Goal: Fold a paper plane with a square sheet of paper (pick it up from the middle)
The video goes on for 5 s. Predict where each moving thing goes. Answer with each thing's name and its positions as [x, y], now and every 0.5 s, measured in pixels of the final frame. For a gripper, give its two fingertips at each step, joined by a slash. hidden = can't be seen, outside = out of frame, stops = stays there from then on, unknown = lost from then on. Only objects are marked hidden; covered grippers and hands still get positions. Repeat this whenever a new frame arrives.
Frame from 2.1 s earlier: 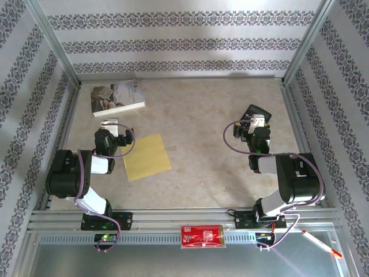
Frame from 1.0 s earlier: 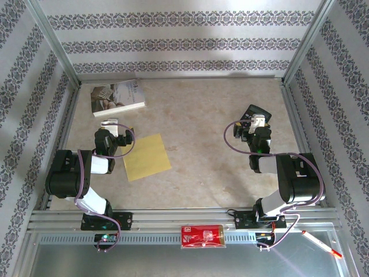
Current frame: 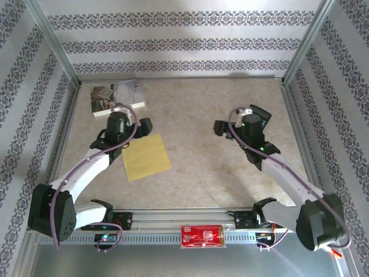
yellow square sheet of paper: [145, 157] [145, 157] [150, 156] [172, 150] [175, 148] [174, 152] [173, 158] stops
robot's left gripper: [131, 125]/[148, 122] [139, 150]/[157, 152] [155, 167]/[169, 169] [185, 155]/[198, 156] [165, 137]/[180, 145] [159, 144]/[172, 148] [160, 164]/[175, 166] [162, 151]/[178, 162] [164, 154]/[179, 166] stops
robot's right gripper: [219, 122]/[238, 124] [200, 136]/[218, 133] [199, 139]/[217, 136] [211, 137]/[229, 137] [216, 138]/[233, 140] [207, 143]/[224, 143] [202, 143]/[219, 143] [212, 135]/[228, 137] [214, 137]/[230, 139] stops

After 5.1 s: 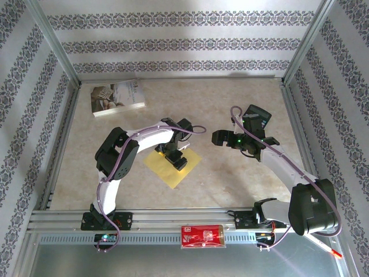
yellow square sheet of paper: [173, 160] [172, 160] [173, 160] [180, 149] [182, 155] [182, 158] stops
robot's left gripper: [164, 156]/[177, 169] [164, 157]/[177, 168] [167, 159]/[175, 166] [179, 151]/[181, 151] [181, 158]/[183, 157] [178, 161]/[181, 159] stops
robot's right gripper: [214, 138]/[230, 140] [214, 138]/[230, 140] [214, 138]/[230, 140] [211, 139]/[227, 141] [199, 143]/[211, 144] [190, 147]/[198, 149] [191, 148]/[198, 149] [193, 148]/[199, 149] [191, 153]/[193, 154] [188, 157]/[188, 157] [188, 158]/[188, 158]

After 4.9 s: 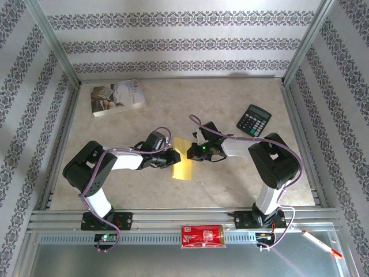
robot's left gripper: [178, 161]/[180, 160] [178, 161]/[181, 160] [168, 161]/[176, 159] [181, 155]/[183, 155] [175, 161]/[178, 161] [175, 151]/[178, 150] [174, 144]/[178, 142] [173, 143]/[176, 141] [174, 138]/[178, 136] [172, 145]/[176, 143] [176, 141]/[180, 140]

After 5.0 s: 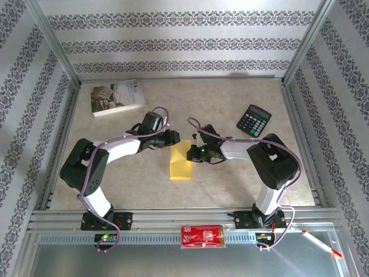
robot's left gripper: [175, 141]/[180, 140] [174, 167]/[177, 166] [173, 165]/[177, 164] [172, 174]/[175, 173] [174, 167]/[176, 166] [174, 165]/[176, 164] [172, 164]/[174, 163] [172, 164]/[172, 164] stops
robot's right gripper: [189, 159]/[189, 159] [189, 159]/[189, 159] [189, 159]/[189, 159] [189, 159]/[189, 159] [189, 159]/[189, 159] [189, 159]/[189, 159] [189, 159]/[189, 159] [191, 160]/[191, 160] [183, 152]/[184, 152] [172, 155]/[172, 155] [172, 155]/[172, 155]

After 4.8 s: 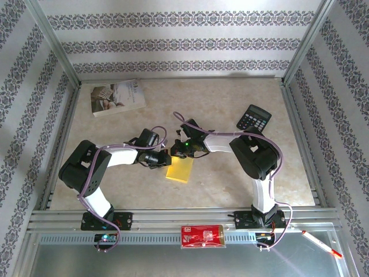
robot's right gripper: [171, 155]/[171, 155] [174, 153]/[174, 153] [179, 145]/[179, 145] [184, 136]/[184, 136] [174, 145]/[174, 145] [174, 149]/[174, 149] [177, 145]/[177, 145] [178, 143]/[178, 143] [180, 138]/[180, 138] [188, 132]/[188, 132] [178, 145]/[178, 145]

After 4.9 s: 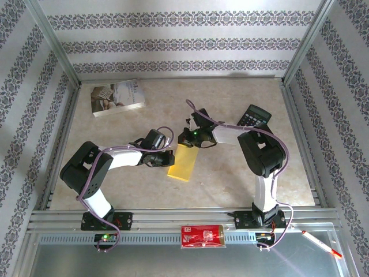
robot's left gripper: [173, 164]/[173, 164] [173, 164]/[173, 164] [178, 161]/[178, 161] [178, 161]/[178, 161] [177, 165]/[177, 165] [174, 170]/[174, 170] [172, 178]/[172, 178] [170, 169]/[173, 168] [174, 157]/[176, 156] [179, 153]/[179, 153] [178, 166]/[178, 166]
robot's right gripper: [179, 143]/[179, 143] [180, 147]/[180, 147] [180, 147]/[180, 147] [180, 147]/[180, 147] [180, 147]/[180, 147] [180, 147]/[180, 147] [180, 147]/[180, 147] [176, 147]/[176, 147] [193, 136]/[196, 137] [199, 158]/[205, 159] [193, 172]/[199, 174]

